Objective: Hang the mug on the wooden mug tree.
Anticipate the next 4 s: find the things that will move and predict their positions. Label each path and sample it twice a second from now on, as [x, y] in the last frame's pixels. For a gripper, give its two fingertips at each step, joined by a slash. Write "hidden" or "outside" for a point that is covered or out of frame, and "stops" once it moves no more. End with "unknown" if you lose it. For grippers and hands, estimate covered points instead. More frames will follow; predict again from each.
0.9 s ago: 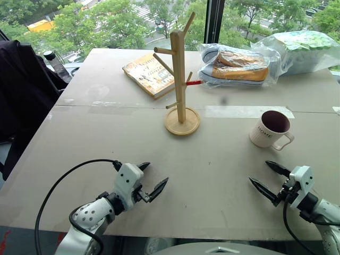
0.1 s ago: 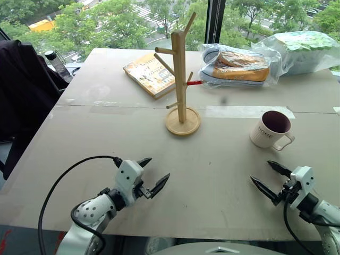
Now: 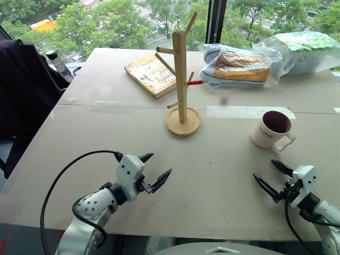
cream mug with dark interior: [270, 130] [270, 130] [270, 130] [267, 139] [261, 143] [240, 117] [213, 101] [199, 95] [195, 101]
left gripper: [154, 154]/[172, 168] [179, 138]/[192, 162] [190, 127]/[202, 154] [191, 122]/[203, 149] [189, 120]/[202, 147] [175, 113]/[193, 134] [159, 106]/[181, 120] [154, 105]/[178, 116] [155, 104]/[179, 117]
right gripper: [252, 173]/[271, 160] [267, 153]/[290, 148] [271, 145]/[295, 141] [273, 147]/[286, 142] [273, 144]/[278, 139] [253, 107]/[255, 102] [221, 82]/[222, 79] [203, 74]/[203, 70] [202, 83]/[204, 56]

